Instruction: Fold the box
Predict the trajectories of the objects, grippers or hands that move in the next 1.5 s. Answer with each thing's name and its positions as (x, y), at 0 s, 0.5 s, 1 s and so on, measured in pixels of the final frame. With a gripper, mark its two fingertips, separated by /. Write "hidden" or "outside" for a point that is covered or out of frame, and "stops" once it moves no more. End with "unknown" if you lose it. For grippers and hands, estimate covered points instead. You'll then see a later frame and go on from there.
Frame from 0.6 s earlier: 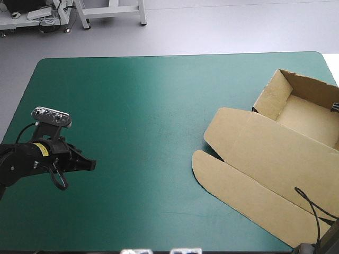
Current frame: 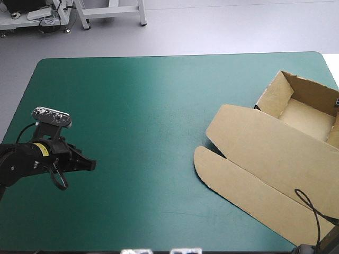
left gripper: (95, 166)/(95, 162) (85, 164)/(86, 160) (79, 201)/(81, 197) (76, 226)/(78, 222)
right gripper: (335, 106)/(337, 102) (331, 81)/(333, 77) (297, 141)/(298, 138) (275, 183)/(274, 178)

